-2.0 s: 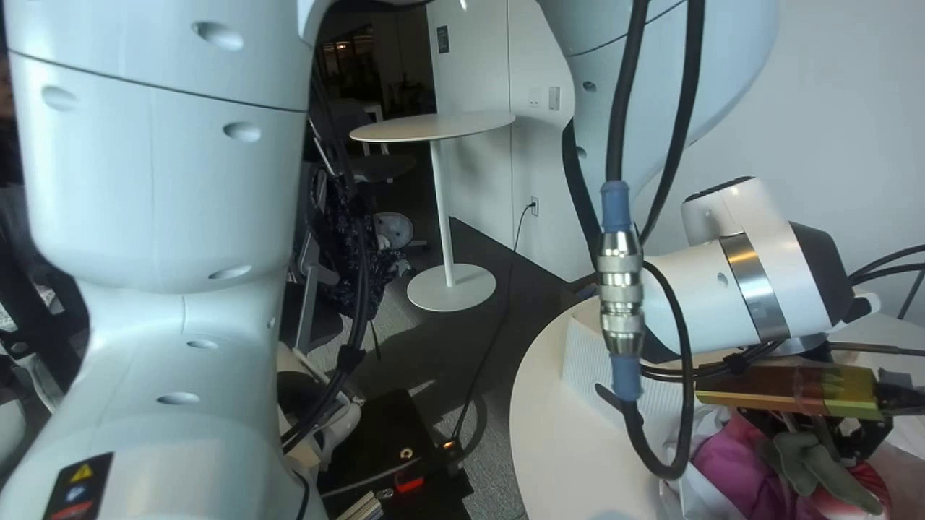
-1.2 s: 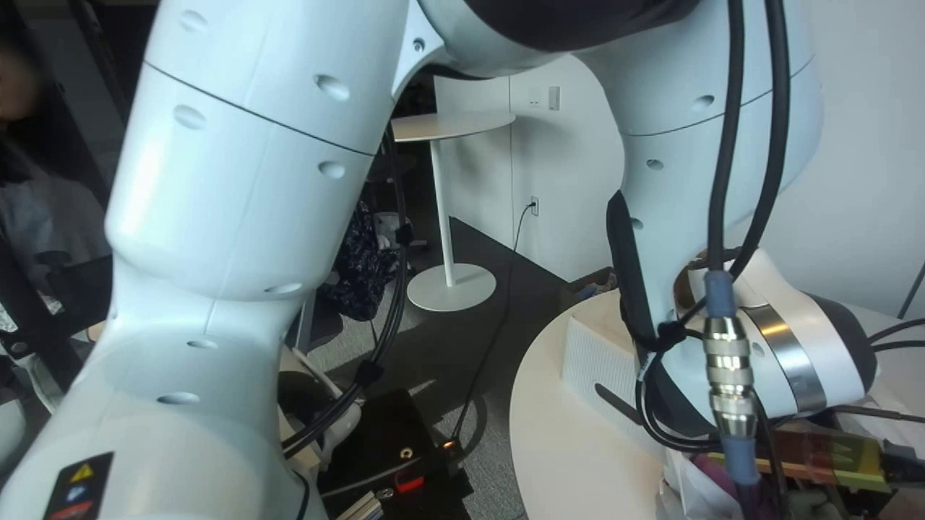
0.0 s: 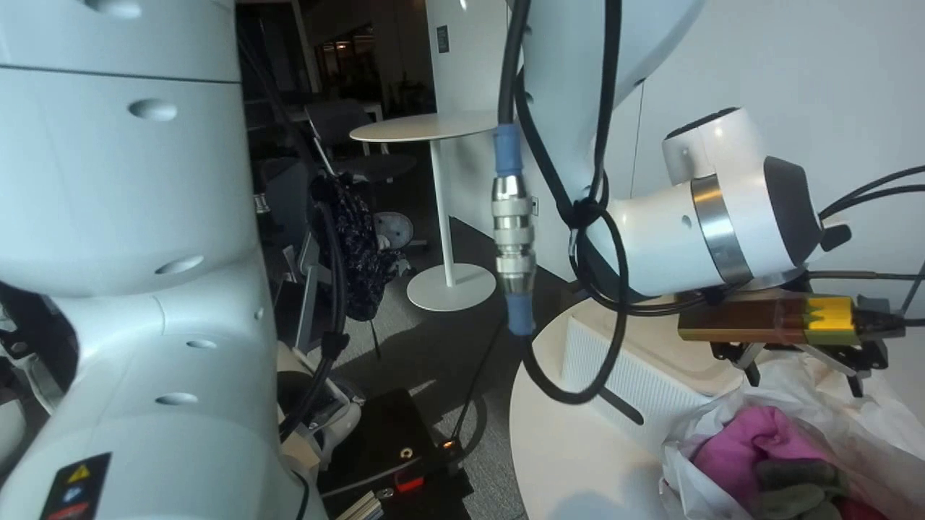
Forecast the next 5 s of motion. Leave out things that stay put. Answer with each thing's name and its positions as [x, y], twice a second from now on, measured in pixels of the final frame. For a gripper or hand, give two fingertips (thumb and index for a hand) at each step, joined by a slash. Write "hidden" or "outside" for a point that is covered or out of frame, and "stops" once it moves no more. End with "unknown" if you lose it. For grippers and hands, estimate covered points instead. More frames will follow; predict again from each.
brown plush animal: hidden [710, 282] [710, 282] [710, 282] [717, 279] [760, 250] [858, 204] [884, 238] [839, 355] [807, 471] [823, 476]
human hand: outside outside outside outside [156, 172]/[172, 175] [95, 137]/[116, 139] outside outside outside outside outside
gripper: [853, 388]/[759, 381] [733, 246]/[667, 254] [699, 270]/[646, 275] [711, 284]/[663, 289] [707, 279]/[682, 287] [726, 256]/[720, 258] [850, 186]/[841, 190] [876, 225]/[863, 228] [769, 328]/[755, 327] [754, 447]/[741, 444] [770, 449]/[759, 447]

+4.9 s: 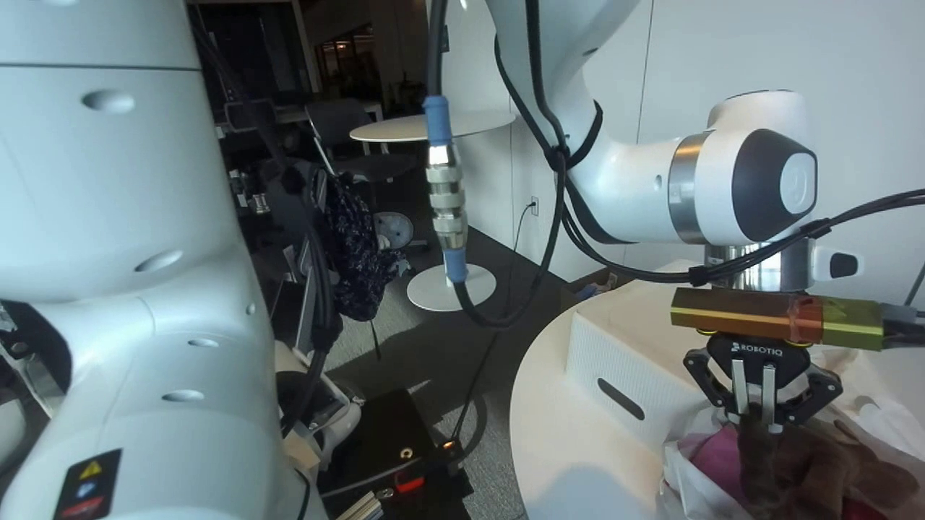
brown plush animal: [819, 474] [844, 493] hidden hidden hidden [838, 497] [837, 498] [835, 498] hidden [838, 500] [837, 498]
gripper: [763, 448]/[752, 445] [814, 468]/[803, 466] [789, 504]/[779, 501] outside [858, 485]/[781, 471] [786, 451]/[700, 430] [730, 479]/[653, 464] [745, 506]/[669, 501] outside [708, 517]/[703, 517] [734, 478]/[727, 478]

